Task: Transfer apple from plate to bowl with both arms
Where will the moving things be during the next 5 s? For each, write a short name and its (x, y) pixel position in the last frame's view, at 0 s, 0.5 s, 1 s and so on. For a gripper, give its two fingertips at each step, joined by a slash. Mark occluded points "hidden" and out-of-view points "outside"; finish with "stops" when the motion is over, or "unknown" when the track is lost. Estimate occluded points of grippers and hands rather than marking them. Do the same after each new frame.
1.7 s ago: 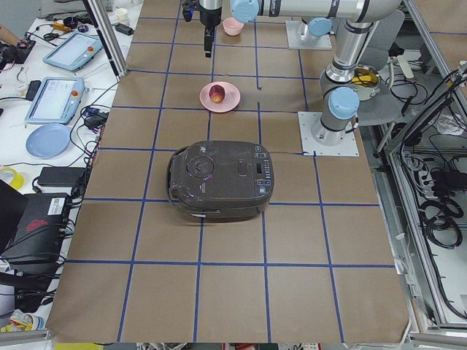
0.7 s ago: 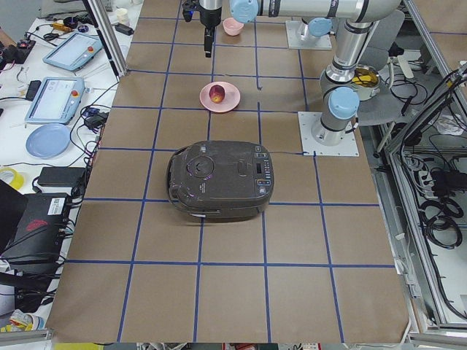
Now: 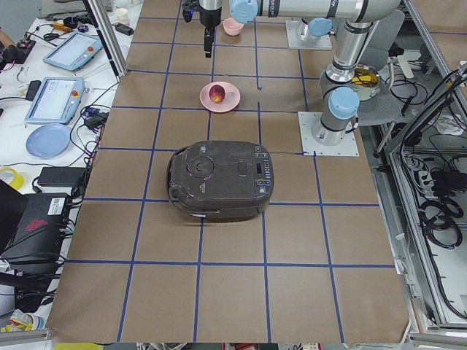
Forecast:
pink bowl: (233, 27) (233, 27) (233, 27) (233, 27) (233, 27) hidden hidden hidden (233, 27) (233, 33) (232, 40)
robot's left gripper: (209, 59)/(211, 45) (209, 59)/(211, 45) (209, 58)/(211, 44) (209, 59)/(211, 45) (209, 60)/(211, 46) (207, 63)/(208, 49) (212, 80)/(213, 67) (218, 90)/(218, 77) (214, 97)/(214, 84) (215, 101)/(214, 88) (216, 104)/(215, 92)
robot's right gripper: outside outside outside outside outside (227, 9)/(225, 1) (232, 25)/(231, 17) (235, 28)/(233, 23) (236, 26)/(236, 26) (233, 28)/(233, 27) (233, 43)/(234, 42)

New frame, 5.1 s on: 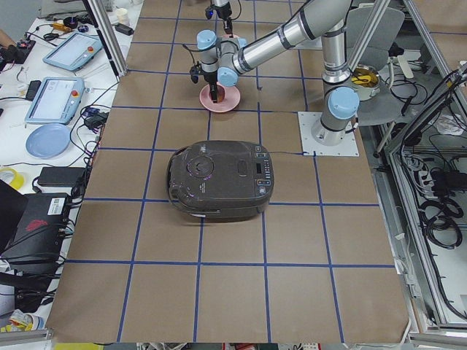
red apple: (217, 93) (213, 87) (209, 79) (211, 67) (217, 52) (222, 45) (228, 40) (229, 43) (230, 47) stops
robot's left gripper: (216, 104)/(215, 92) (213, 102)/(213, 93) (207, 89)/(207, 80) (208, 76)/(208, 67) (214, 62)/(213, 53) (223, 47)/(221, 38) (227, 48)/(226, 39) (227, 52)/(225, 43) (228, 54)/(226, 46) (228, 49)/(226, 37) (219, 48)/(219, 36)
robot's right gripper: (233, 46)/(234, 46) (233, 50)/(233, 50) (233, 49)/(234, 46) (221, 36)/(224, 28) (217, 6)/outside outside outside outside outside outside outside

